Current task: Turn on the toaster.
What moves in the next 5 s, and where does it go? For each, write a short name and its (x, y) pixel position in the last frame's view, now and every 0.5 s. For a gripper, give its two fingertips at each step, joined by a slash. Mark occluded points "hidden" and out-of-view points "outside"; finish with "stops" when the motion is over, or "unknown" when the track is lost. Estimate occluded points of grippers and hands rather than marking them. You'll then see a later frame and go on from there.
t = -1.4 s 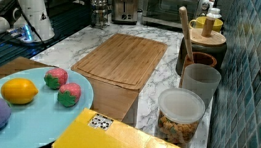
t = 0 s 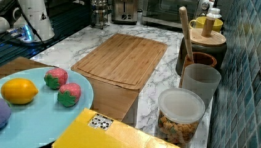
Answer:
black toaster lever: (124, 0) (124, 0) (124, 0) (124, 0) (124, 0) (124, 0) (124, 0) (124, 2) (124, 5) (124, 8) (124, 10)
robot gripper: outside outside outside outside outside outside outside (124, 0)/(126, 1) (124, 3)/(126, 3) (124, 6)/(126, 7) (124, 8)/(126, 8)

